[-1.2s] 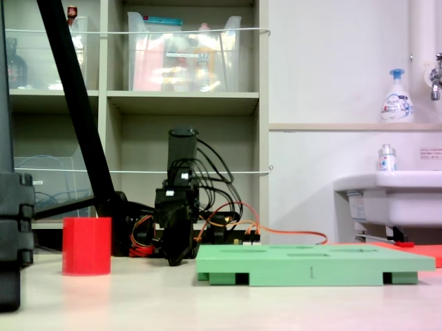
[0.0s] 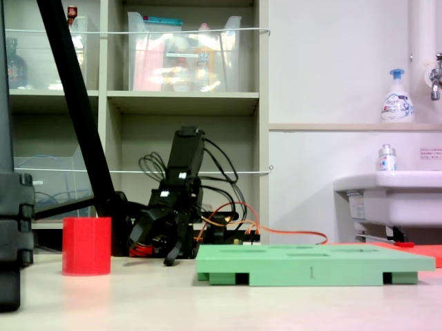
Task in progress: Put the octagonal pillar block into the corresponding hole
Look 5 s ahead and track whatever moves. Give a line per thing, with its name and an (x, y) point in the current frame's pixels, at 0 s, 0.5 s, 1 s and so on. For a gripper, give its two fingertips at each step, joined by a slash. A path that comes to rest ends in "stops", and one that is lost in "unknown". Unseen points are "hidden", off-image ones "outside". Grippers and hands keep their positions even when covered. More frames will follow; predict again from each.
red octagonal pillar block: (87, 246) (87, 246) (87, 246) (87, 246) (90, 245) (95, 230) (122, 209) (216, 187) (245, 200) (275, 213) (291, 221)
gripper: (161, 296)/(170, 281) (149, 206)/(161, 204) (133, 199)/(145, 203) (128, 213)/(133, 229) (128, 228)/(131, 243) (129, 226)/(131, 241) (138, 200)/(145, 201) (195, 188)/(240, 187) (226, 203)/(270, 207) (235, 210)/(279, 213) (240, 215)/(285, 217)

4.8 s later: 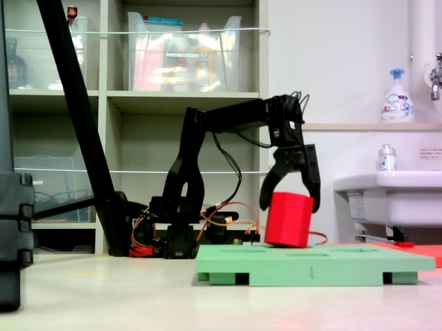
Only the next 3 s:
red octagonal pillar block: (289, 220) (295, 223) (295, 229) (292, 239) (291, 243) stops
gripper: (237, 212)/(281, 214) (244, 218)/(287, 219) (244, 222)/(287, 224) (224, 211)/(291, 217) (212, 169)/(282, 154) (164, 178)/(173, 145) (177, 296)/(177, 273)

